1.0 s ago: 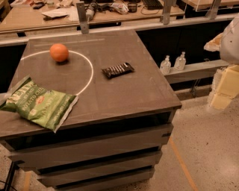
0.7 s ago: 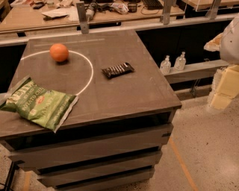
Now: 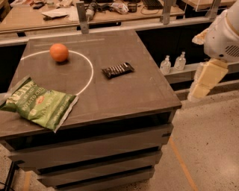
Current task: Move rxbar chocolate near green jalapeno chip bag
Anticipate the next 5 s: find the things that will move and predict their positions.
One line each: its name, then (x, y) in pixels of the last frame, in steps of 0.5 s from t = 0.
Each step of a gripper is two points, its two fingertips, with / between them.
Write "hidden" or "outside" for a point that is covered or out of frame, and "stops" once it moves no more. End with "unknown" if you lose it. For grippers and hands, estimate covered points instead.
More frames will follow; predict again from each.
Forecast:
robot gripper with yellow fingers: (193, 100)/(192, 89) (173, 84)/(172, 75) (152, 68)/(153, 61) (142, 67)/(142, 59) (134, 69)/(134, 60) (129, 73)/(127, 62) (128, 78)/(124, 66) (128, 82)/(122, 68) (126, 84)/(119, 67) (124, 79)/(120, 69) (123, 75)/(121, 68)

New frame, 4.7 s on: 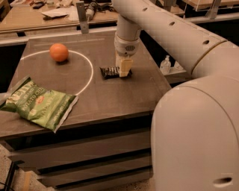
black chocolate rxbar: (116, 72) (117, 70) (118, 66) (116, 62) (106, 65) (95, 70) (87, 74) (79, 78) (76, 81) (79, 87) (88, 99)
robot gripper with yellow fingers: (123, 76)/(121, 69) (123, 75)/(121, 67) (124, 71)/(122, 63) (123, 68)/(120, 61) (113, 72)/(111, 64) (104, 77)/(102, 69) (96, 81)/(94, 73) (88, 85)/(87, 77) (86, 89)/(85, 80) (87, 94)/(86, 84) (91, 103)/(89, 91)

